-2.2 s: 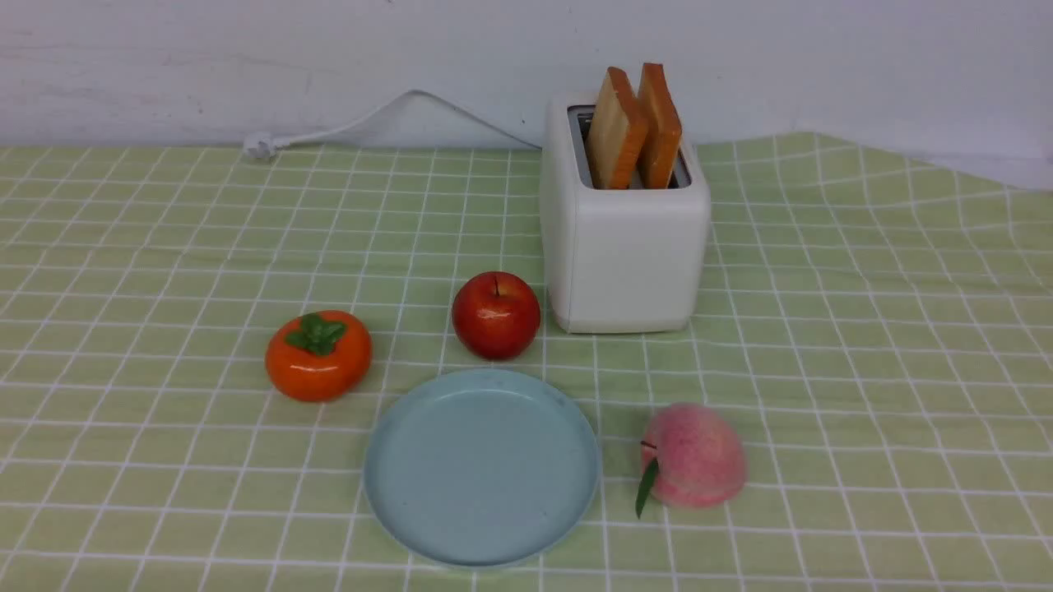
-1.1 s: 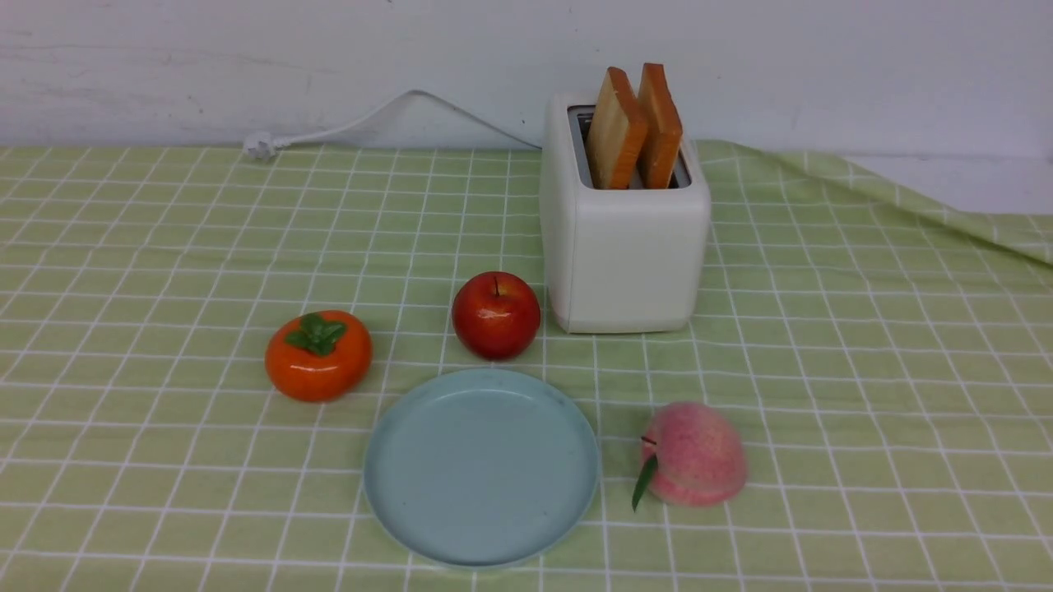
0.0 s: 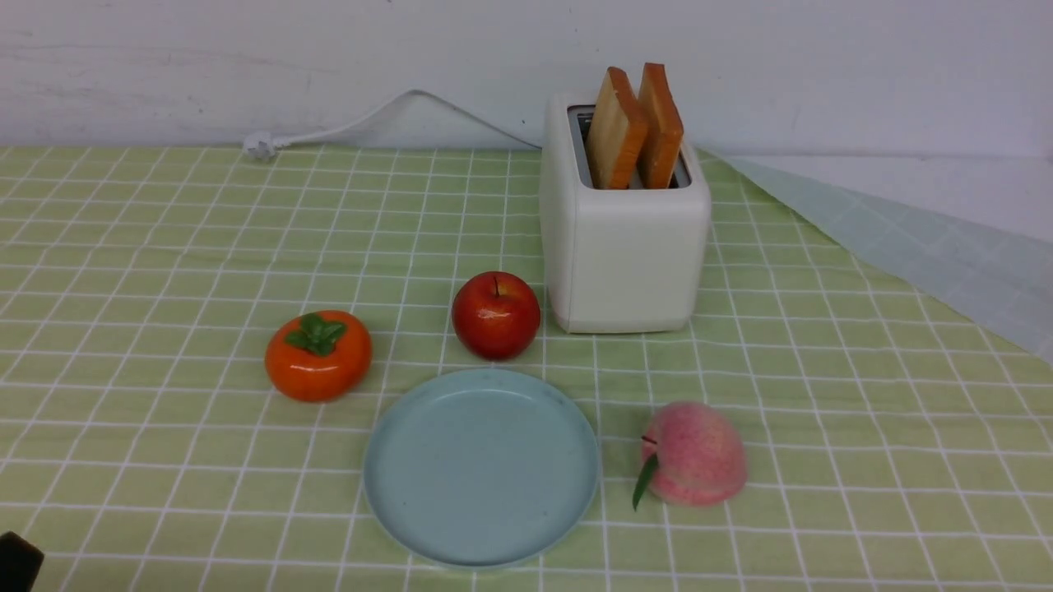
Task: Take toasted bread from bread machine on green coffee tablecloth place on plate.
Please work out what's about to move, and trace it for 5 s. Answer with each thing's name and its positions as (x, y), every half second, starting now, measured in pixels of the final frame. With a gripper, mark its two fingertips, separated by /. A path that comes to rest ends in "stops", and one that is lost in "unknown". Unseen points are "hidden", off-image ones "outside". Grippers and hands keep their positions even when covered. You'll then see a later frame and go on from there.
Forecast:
pink peach: (693, 454) (693, 454) (693, 452) (694, 449) (697, 448) (704, 428) stops
robot's left gripper: outside/(25, 554) outside/(17, 542) outside/(16, 542) (14, 554)/(14, 554) (23, 521)/(23, 521) (163, 398)/(163, 398) (361, 239)/(361, 239) (576, 168)/(604, 173) (600, 140)/(662, 149) (596, 119)/(645, 127) (595, 116)/(613, 118)
robot's right gripper: outside outside outside outside outside (1028, 573)/(1031, 571) (1010, 555)/(1013, 553) (1005, 544)/(1008, 542) stops

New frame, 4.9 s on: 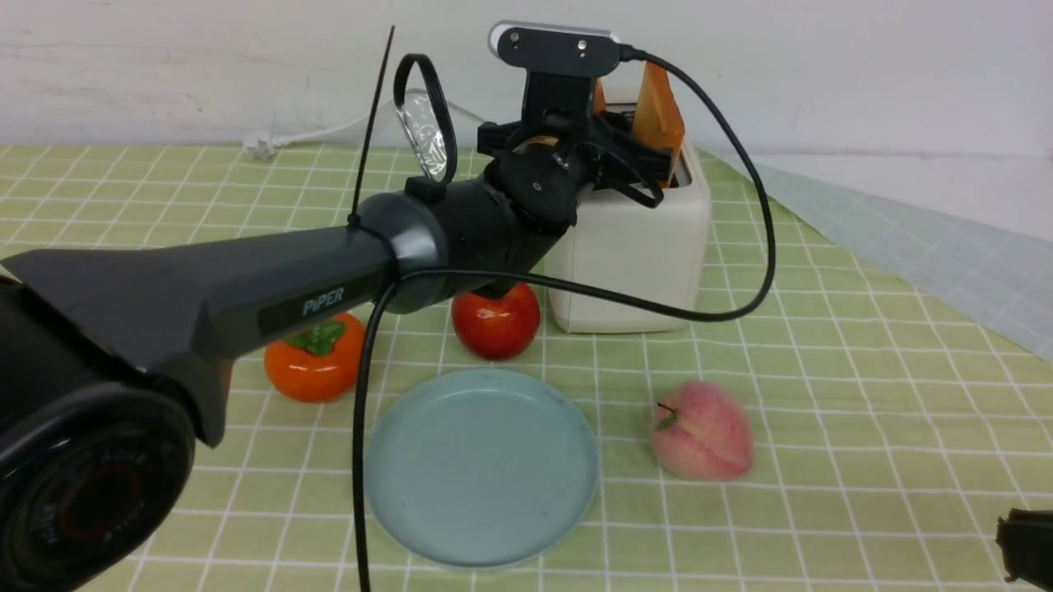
toasted bread slice: (605, 135) (607, 71) (606, 58) (590, 249) (569, 413) (526, 472) (493, 446) (501, 440) (507, 444) (489, 472) (489, 472)
robot's left gripper: (590, 116)/(619, 120) (598, 96)/(610, 97) outside (429, 163)/(445, 167) (536, 325)/(550, 328) (413, 372)/(426, 371) (453, 389)/(463, 385) (454, 388)/(463, 384) (430, 399)/(475, 386) (391, 313)/(456, 303) (300, 312)/(300, 312)
robot's right gripper: (1007, 544)/(1012, 539) (1006, 545)/(1013, 539) (1001, 544)/(1009, 537) (985, 546)/(992, 540) (975, 562)/(981, 555) (972, 578)/(976, 574) (973, 554)/(975, 551) (950, 543)/(951, 541) (944, 545)/(946, 543) (939, 559)/(940, 557) (908, 382)/(910, 381)

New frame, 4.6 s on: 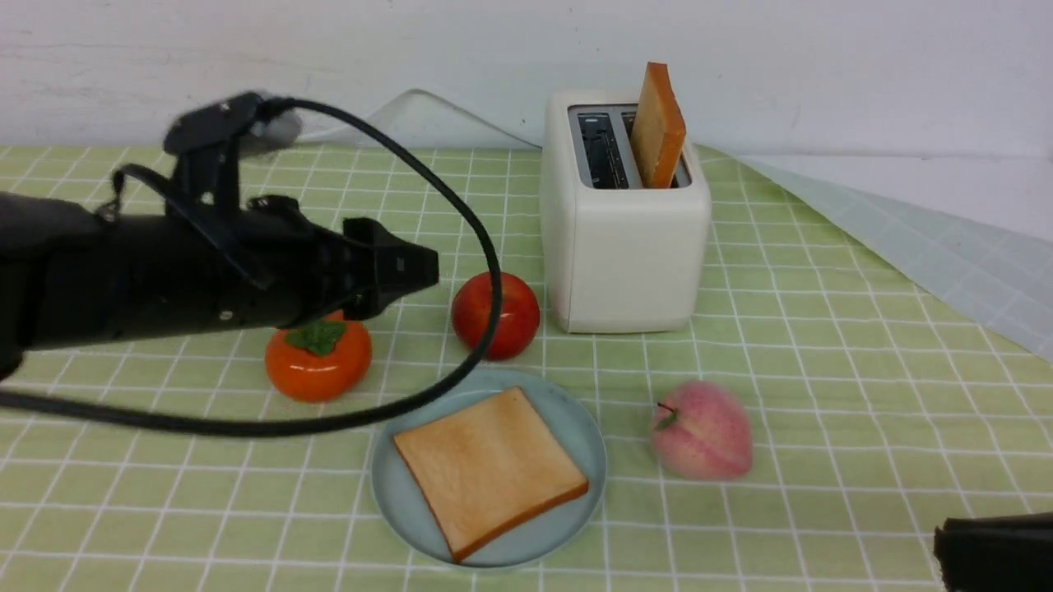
toasted bread slice: (658, 135) (658, 135) (658, 135) (658, 135) (654, 133) (663, 79) (633, 265) (561, 401) (497, 434) (486, 438) (522, 469)
robot's left gripper: (387, 277)/(439, 273) (264, 399)/(264, 399) (219, 528)/(219, 528) (215, 532)/(215, 532) (214, 530)/(214, 530) (212, 527)/(212, 527) (196, 521)/(196, 521) stops
robot's right gripper: (942, 556)/(944, 554) (834, 309)/(836, 308) (654, 143)/(693, 138) (646, 105)/(703, 96) (650, 129)/(678, 125) (670, 64)/(686, 62) (683, 223)/(698, 220) (610, 360)/(621, 360) (529, 381)/(540, 383) (521, 386)/(538, 392) (562, 368)/(610, 369)

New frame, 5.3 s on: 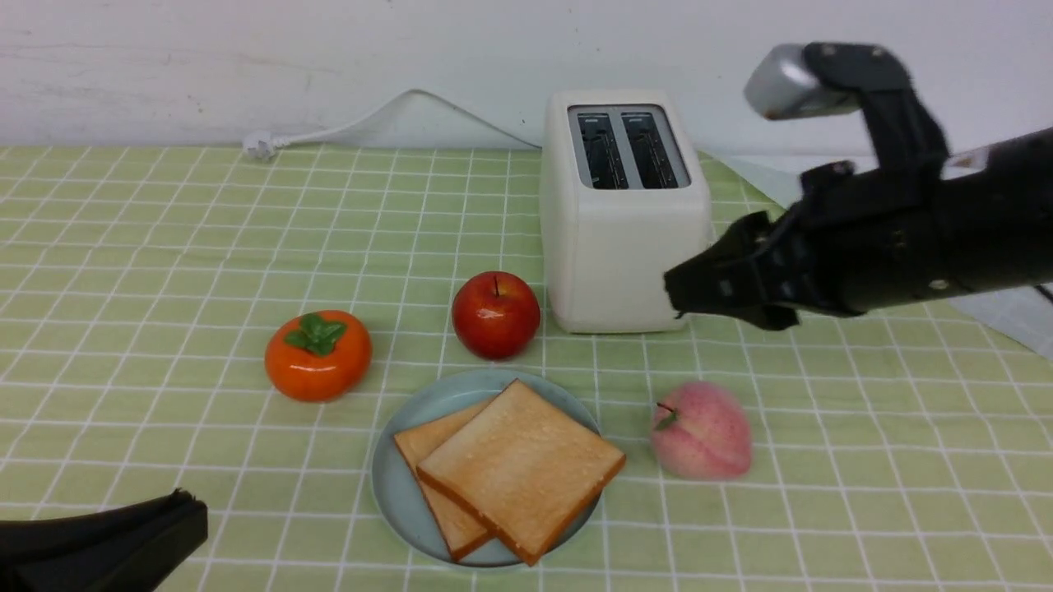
robot's left gripper: (197, 515)/(200, 517) (140, 506)/(140, 506) (142, 562)/(142, 562) (144, 565)/(145, 565) (145, 565)/(145, 566) (144, 565)/(146, 566) (143, 564)/(147, 566) (142, 563)/(148, 567) (144, 564)/(151, 570) outside outside
robot's right gripper: (664, 292)/(701, 280) outside outside outside outside outside outside outside stops

